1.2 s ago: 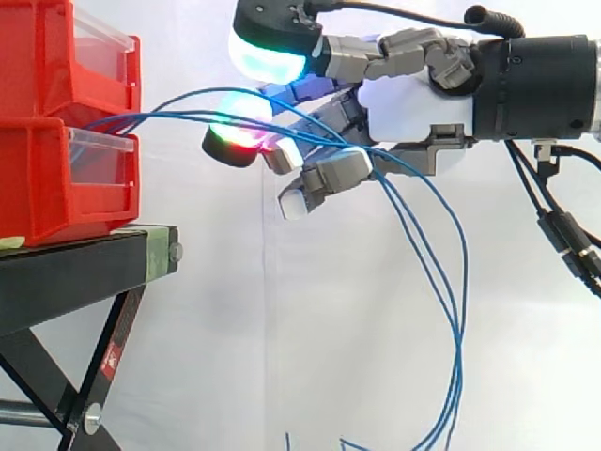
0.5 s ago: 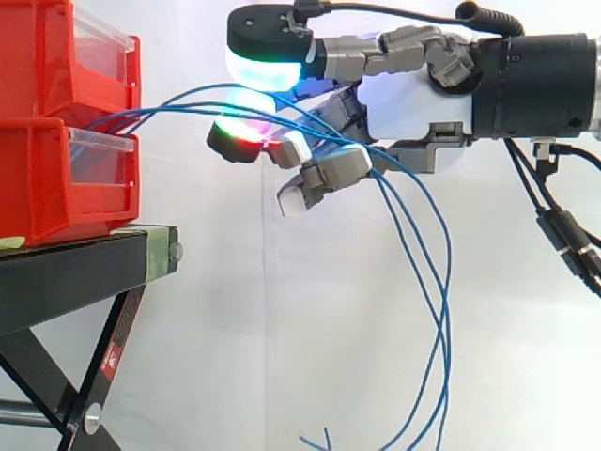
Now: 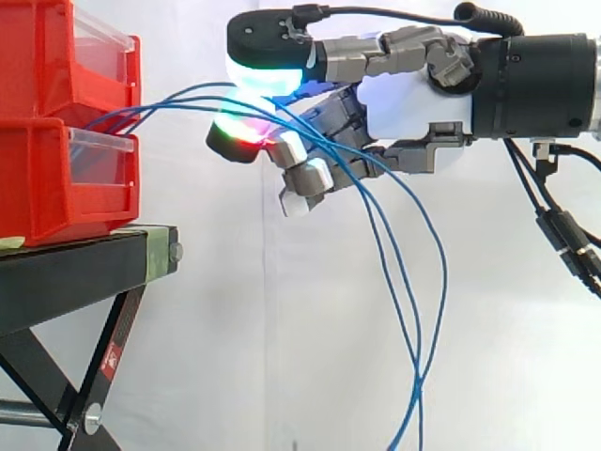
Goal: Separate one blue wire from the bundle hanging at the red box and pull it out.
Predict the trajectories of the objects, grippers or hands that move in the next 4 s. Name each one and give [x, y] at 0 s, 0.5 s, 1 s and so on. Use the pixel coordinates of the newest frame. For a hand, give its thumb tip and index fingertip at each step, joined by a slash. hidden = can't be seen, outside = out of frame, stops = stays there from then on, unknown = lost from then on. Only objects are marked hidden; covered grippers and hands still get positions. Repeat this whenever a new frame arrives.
blue wire: [353, 179] [331, 182] [335, 202] [346, 210] [363, 209] [369, 218] [377, 182] [379, 172] [379, 172]
blue wire: [383, 168] [253, 267] [250, 266] [246, 266] [242, 267] stops
blue wire: [357, 183] [224, 268] [175, 268] [156, 268] [157, 269] [131, 276] [125, 277] stops
five-fingered robot hand: [244, 81]/[232, 116] [245, 80]/[230, 109] [262, 132]/[248, 160] [297, 168]/[282, 195] [344, 193]/[326, 220] [381, 220]/[362, 250] [364, 165]/[342, 194] [358, 150]/[336, 179] [358, 150]/[336, 179]

